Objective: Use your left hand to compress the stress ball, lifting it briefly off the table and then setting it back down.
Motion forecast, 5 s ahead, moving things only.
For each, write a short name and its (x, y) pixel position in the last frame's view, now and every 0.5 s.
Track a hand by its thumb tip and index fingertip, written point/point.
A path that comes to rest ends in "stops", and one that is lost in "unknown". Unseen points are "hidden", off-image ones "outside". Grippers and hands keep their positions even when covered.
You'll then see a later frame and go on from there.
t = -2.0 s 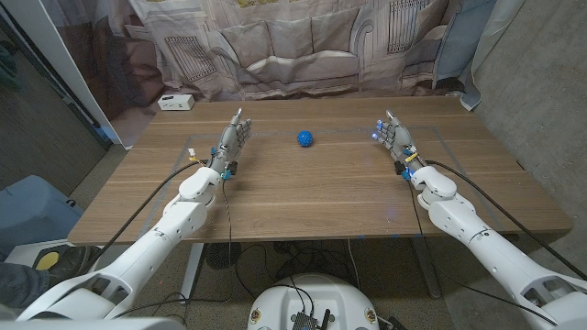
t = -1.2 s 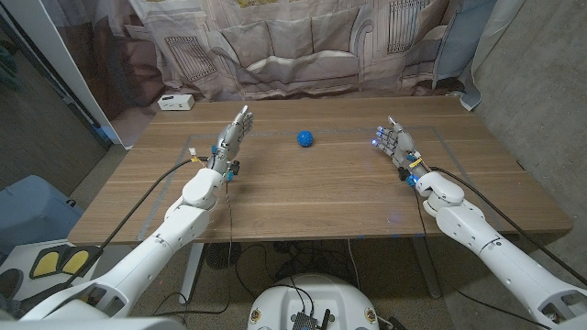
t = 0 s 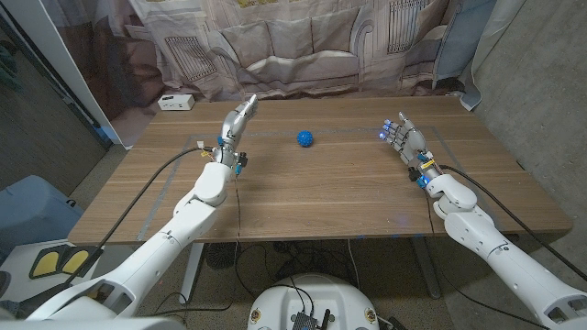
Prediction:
left robot hand: (255, 95)/(256, 101) (260, 92)/(255, 91) (271, 95)/(258, 90) (275, 97)/(260, 90) (280, 98)/(264, 89) (286, 98)/(269, 87) (290, 99)/(273, 86) (293, 102)/(278, 86) (297, 105)/(283, 87) (302, 108)/(290, 88) (303, 113)/(295, 91)
right robot hand: (401, 113)/(386, 122) (403, 113)/(389, 122) (405, 115)/(393, 122) (407, 117)/(394, 125) (409, 119)/(396, 128) (411, 121)/(398, 129) (413, 122)/(400, 130) (415, 125)/(401, 132) (415, 125)/(402, 132) (418, 125)/(405, 132) (420, 126)/(406, 133)

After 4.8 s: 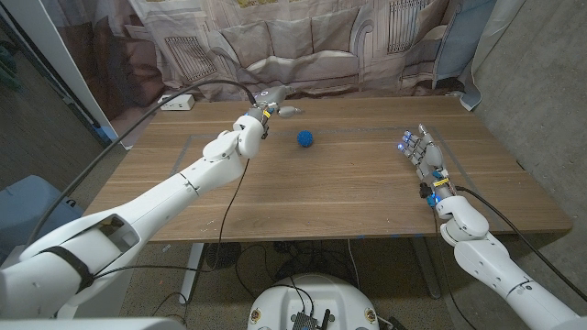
left robot hand: (303, 111)/(293, 89) (304, 116)/(298, 93) (305, 120)/(300, 98) (305, 124)/(303, 103) (307, 128)/(307, 108) (308, 134)/(309, 113) (309, 139)/(311, 118) (310, 144)/(312, 124) (312, 144)/(314, 126) (314, 144)/(316, 128) (312, 145)/(316, 131)

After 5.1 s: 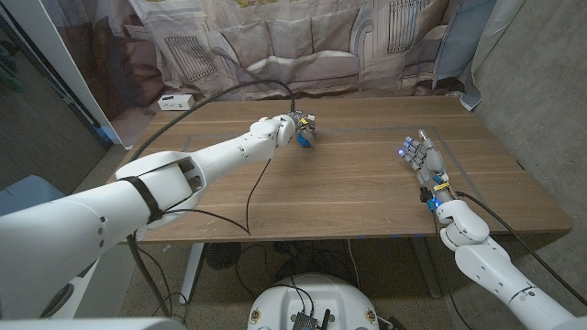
blue stress ball: (305, 138) (305, 138) (304, 138) (303, 135) (301, 132) (300, 127) stops
left robot hand: (312, 146)/(316, 131) (311, 147)/(317, 135) (308, 146)/(319, 135) (306, 143)/(315, 133) (304, 139)/(312, 130) (301, 134)/(312, 123) (300, 130)/(311, 120) (301, 129)/(310, 124) (302, 131)/(310, 128) stops

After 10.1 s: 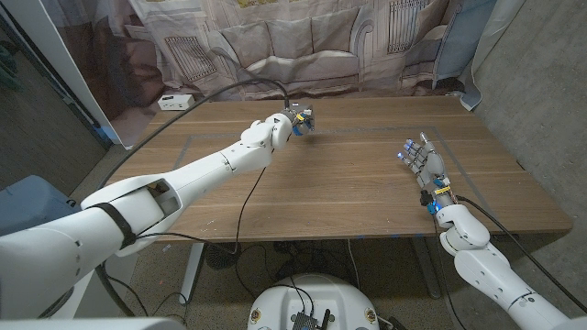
left robot hand: (305, 134)/(313, 128) (303, 133)/(313, 126) (308, 133)/(311, 124) (305, 132)/(308, 123) (305, 132)/(307, 124) (306, 136)/(308, 125) (306, 140)/(308, 126) (307, 144)/(306, 128) (306, 145)/(305, 127) (308, 142)/(305, 127) (307, 137)/(302, 122)

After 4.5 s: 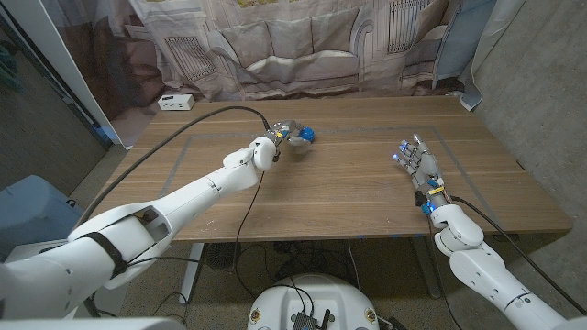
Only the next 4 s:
left robot hand: (308, 142)/(305, 127) (307, 137)/(302, 122) (307, 131)/(299, 117) (305, 129)/(295, 116) (300, 127)/(286, 117) (293, 124)/(279, 116) (284, 120)/(276, 117) (276, 120)/(274, 121) (273, 122)/(276, 126)
right robot hand: (415, 135)/(404, 142) (415, 135)/(403, 142) (415, 135)/(402, 142) (412, 132)/(398, 139) (407, 127)/(393, 133) (401, 125)/(389, 131) (398, 123)/(386, 130) (395, 124)/(382, 131) (392, 126)/(379, 132)

